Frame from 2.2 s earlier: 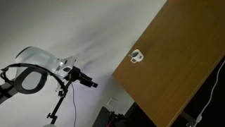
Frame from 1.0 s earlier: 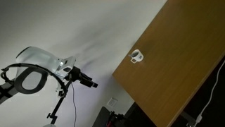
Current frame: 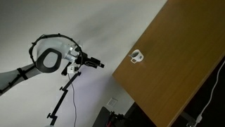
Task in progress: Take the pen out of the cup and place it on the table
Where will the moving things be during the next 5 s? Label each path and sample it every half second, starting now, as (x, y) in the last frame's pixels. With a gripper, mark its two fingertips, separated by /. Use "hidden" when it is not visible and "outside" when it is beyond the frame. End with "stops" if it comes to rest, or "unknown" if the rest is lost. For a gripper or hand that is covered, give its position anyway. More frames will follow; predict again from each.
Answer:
gripper: (103, 66)/(97, 67) (108, 59)/(101, 63) (109, 58)/(102, 63) (111, 53)/(105, 59) (115, 49)/(108, 55) (121, 51)/(115, 57) (126, 50)/(120, 57) (128, 51)/(122, 57) (130, 52)/(124, 58) (132, 53)/(126, 59) (131, 52)/(126, 57)

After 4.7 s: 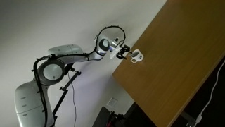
gray marker pen with red cap: (135, 57) (135, 57) (135, 57) (135, 57) (135, 57) (133, 56) (130, 53) (127, 50) (124, 48) (125, 54) (131, 69)
gripper: (132, 53)/(126, 58) (131, 53)/(127, 57) (131, 54)/(129, 57) (132, 54)/(129, 57) (132, 53)/(129, 56) (131, 53)/(129, 54) (130, 51)/(129, 52) (125, 46)/(124, 47) (120, 44)/(119, 45) (122, 49)/(120, 50) (129, 63)/(127, 63)

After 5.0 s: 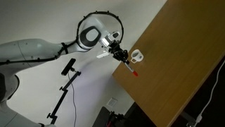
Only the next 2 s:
gray marker pen with red cap: (131, 69) (132, 72) (133, 75) (135, 78) (147, 82)
gripper: (129, 63)/(127, 63) (133, 70)/(131, 70) (135, 71)/(133, 71) (135, 72)/(133, 72) (137, 73)/(132, 72)

